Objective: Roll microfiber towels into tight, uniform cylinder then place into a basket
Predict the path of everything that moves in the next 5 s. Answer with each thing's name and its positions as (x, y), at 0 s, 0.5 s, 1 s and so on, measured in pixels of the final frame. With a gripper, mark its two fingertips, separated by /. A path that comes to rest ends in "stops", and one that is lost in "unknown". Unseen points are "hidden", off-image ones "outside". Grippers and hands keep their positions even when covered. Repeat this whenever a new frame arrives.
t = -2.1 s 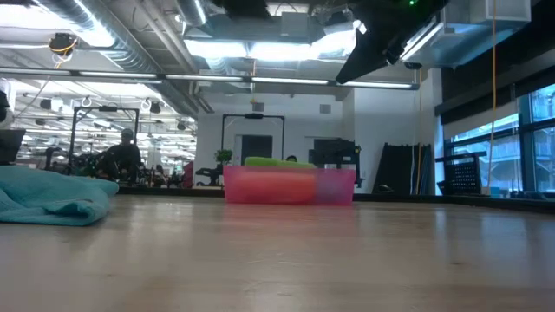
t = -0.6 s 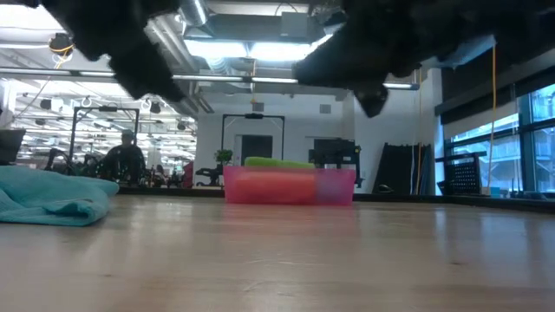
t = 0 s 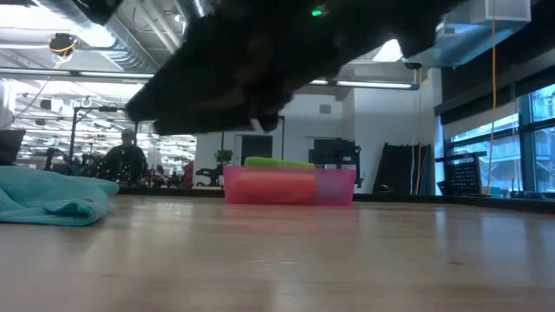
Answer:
teal microfiber towel: (35, 196) (35, 196) (41, 196) (72, 187) (118, 176) (127, 180) (130, 179) stops
robot's left gripper: outside outside outside outside outside (75, 156)/(45, 144) (21, 186)/outside (60, 146)/(33, 149) (48, 183)/(16, 195) (45, 187)/(12, 200) (72, 177)/(47, 186)
robot's right gripper: (132, 115)/(157, 130) (69, 193)/(107, 194) (77, 223)/(100, 222) (145, 130)/(146, 131) (251, 67)/(251, 68) (274, 86)/(274, 86) stops

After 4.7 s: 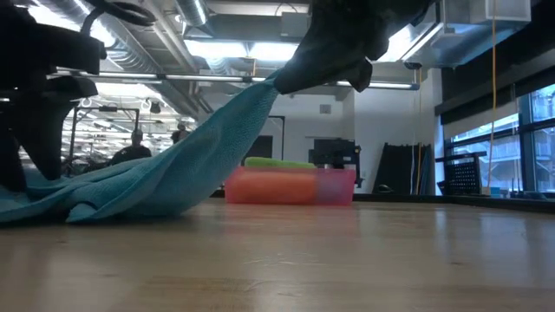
teal microfiber towel: (132, 179) (132, 179) (132, 179) (133, 177) (143, 174) (157, 171) (192, 155) (274, 116) (256, 108) (251, 110) (255, 112)
robot's left gripper: (53, 179)/(23, 190) (82, 176)/(59, 186) (66, 188)/(41, 199) (48, 194)/(46, 194) (105, 141)/(105, 141) (129, 129)/(129, 129) (152, 91)/(152, 91) outside outside outside outside
robot's right gripper: (277, 87)/(277, 88) (277, 87)/(277, 89) (277, 88)/(278, 89) (278, 88)/(278, 89) (279, 89)/(279, 90) (284, 95)/(285, 96) (289, 63)/(289, 64) outside outside outside outside

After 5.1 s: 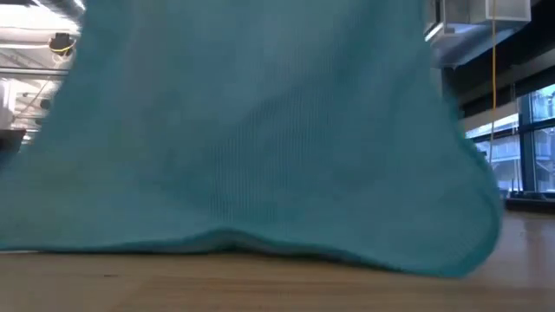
teal microfiber towel: (256, 113) (268, 138) (272, 155) (269, 169) (270, 179) (275, 185) (272, 177) (269, 179) (268, 197) (286, 220) (290, 236)
robot's left gripper: outside (146, 2)/(146, 2) (147, 25)/(147, 25) (97, 87)/(97, 87) (70, 92)/(70, 92) (165, 122)/(165, 122) (173, 92)/(173, 92) (112, 100)/(112, 100) (22, 178)/(22, 178) outside (68, 134)/(40, 128)
robot's right gripper: outside (401, 18)/(401, 20) (392, 25)/(391, 26) (420, 75)/(419, 76) (447, 107)/(445, 108) (417, 115)/(417, 115) (388, 90)/(388, 90) (397, 62)/(396, 63) (480, 152)/(476, 153) outside/(497, 120) (413, 150)/(397, 156)

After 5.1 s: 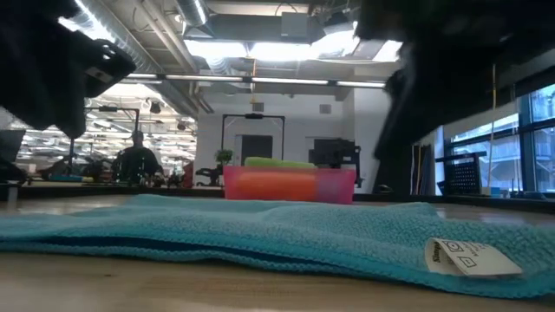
teal microfiber towel: (290, 236) (290, 236) (309, 231) (320, 226) (319, 224) (319, 224) (319, 224) (319, 224) (346, 233) (364, 238) (364, 238)
robot's left gripper: (79, 134)/(54, 128) (92, 187)/(67, 185) (130, 225)/(116, 231) (192, 201)/(187, 207) (291, 65)/(289, 55) (309, 144)/(312, 140) (305, 163)/(308, 160) (295, 158)/(296, 153) (272, 160)/(272, 158) (254, 56)/(251, 47) (218, 86)/(217, 85)
robot's right gripper: (387, 156)/(380, 159) (359, 172)/(359, 172) (451, 197)/(450, 197) outside (367, 160)/(367, 161) (299, 148)/(299, 148) (297, 137)/(297, 136) (334, 182)/(334, 182) (432, 226)/(431, 226) (420, 189)/(420, 190) (400, 194)/(400, 194)

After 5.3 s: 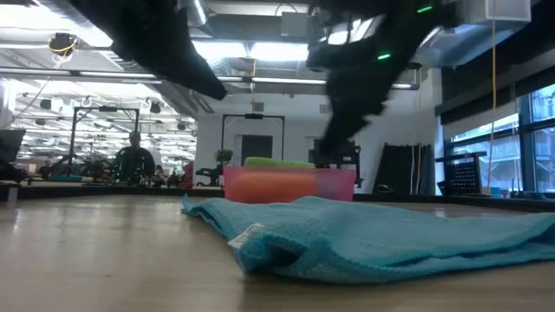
teal microfiber towel: (364, 238) (364, 238) (364, 238) (366, 234) (371, 225) stops
robot's left gripper: (224, 95)/(224, 95) (202, 100)/(202, 100) (277, 123)/(277, 122) (278, 151)/(278, 151) (269, 160)/(269, 160) (257, 159)/(257, 159) (204, 31)/(204, 31) (221, 48)/(220, 47) (219, 47)/(219, 46) (223, 44)/(222, 42) (225, 54)/(224, 53)
robot's right gripper: (322, 155)/(322, 155) (302, 148)/(302, 148) (308, 168)/(308, 168) (314, 216)/(314, 216) (358, 214)/(358, 213) (350, 141)/(350, 141) (365, 103)/(364, 104) (335, 108)/(337, 110) (319, 131)/(321, 132) stops

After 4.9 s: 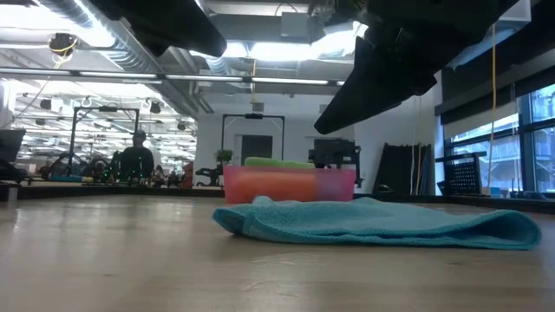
robot's left gripper: (224, 51)/(223, 50) (226, 63)/(226, 62) (226, 63)/(226, 62) (231, 43)/(229, 35) (167, 71)/(163, 68) (153, 35)/(149, 33) (157, 29)/(153, 25) (198, 39)/(192, 33) (259, 123)/(250, 118) (270, 96)/(265, 83) (273, 91)/(269, 77)
robot's right gripper: (318, 131)/(320, 132) (318, 131)/(320, 132) (327, 123)/(327, 124) (321, 54)/(320, 57) (288, 122)/(290, 120) (294, 130)/(297, 130) (306, 136)/(307, 136) (387, 133)/(379, 133) (552, 113)/(484, 118) outside/(479, 149) (553, 150)/(478, 141)

